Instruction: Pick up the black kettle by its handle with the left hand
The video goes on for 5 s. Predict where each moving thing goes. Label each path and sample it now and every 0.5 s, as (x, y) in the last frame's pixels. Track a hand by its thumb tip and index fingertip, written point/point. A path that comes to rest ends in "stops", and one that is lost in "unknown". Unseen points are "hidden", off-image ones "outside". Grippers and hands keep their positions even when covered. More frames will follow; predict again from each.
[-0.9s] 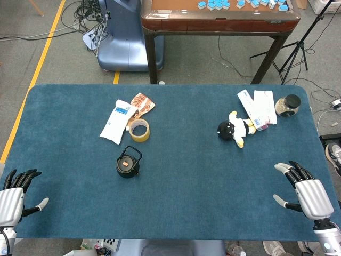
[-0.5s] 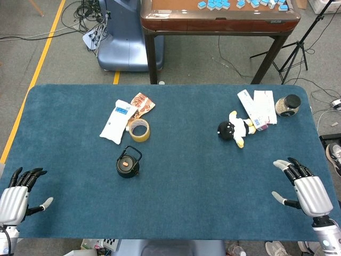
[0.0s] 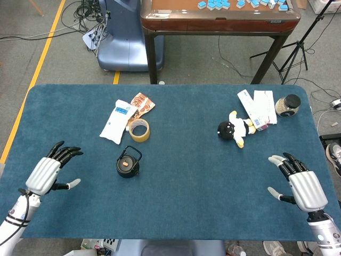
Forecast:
black kettle: (128, 164) (128, 164) (128, 164) (128, 164) (128, 164) (125, 168) (122, 172) (121, 174) stops
left robot hand: (80, 180)/(83, 153) (113, 167)/(116, 141) (127, 161)/(128, 141) (134, 155)/(131, 141) (140, 155)/(135, 145) (141, 157)/(133, 151) (132, 162)/(122, 156) (121, 171)/(111, 162) (120, 183)/(112, 171) (125, 190)/(117, 177) (128, 194)/(120, 180)
right robot hand: (268, 188)/(269, 158) (269, 189)/(270, 159) (270, 190)/(271, 161) (274, 191)/(276, 162) (277, 192)/(280, 163) (278, 192)/(281, 163) (276, 191)/(280, 162) (275, 191)/(278, 162) (276, 189)/(279, 160) (277, 186)/(281, 156) (278, 185)/(281, 156)

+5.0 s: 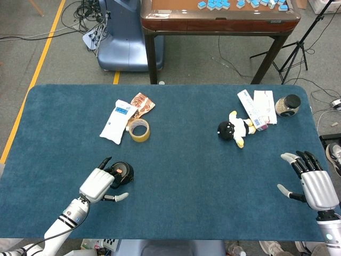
black kettle: (120, 174) (120, 174) (121, 175) (122, 176) (122, 177) (122, 178) (123, 178) (124, 182) (116, 177) (106, 173) (102, 173)
left robot hand: (128, 194)/(120, 180) (127, 196)/(119, 182) (129, 198)/(121, 185) (130, 200)/(122, 186) (131, 201)/(123, 187) (132, 201)/(124, 187) (135, 195)/(125, 184) (137, 184)/(125, 178) (129, 174)/(116, 172) (116, 167)/(106, 167) (111, 167)/(102, 168)
right robot hand: (278, 185)/(281, 156) (278, 186)/(282, 157) (280, 187)/(283, 157) (280, 187)/(285, 158) (282, 188)/(286, 158) (283, 187)/(288, 158) (285, 187)/(290, 158) stops

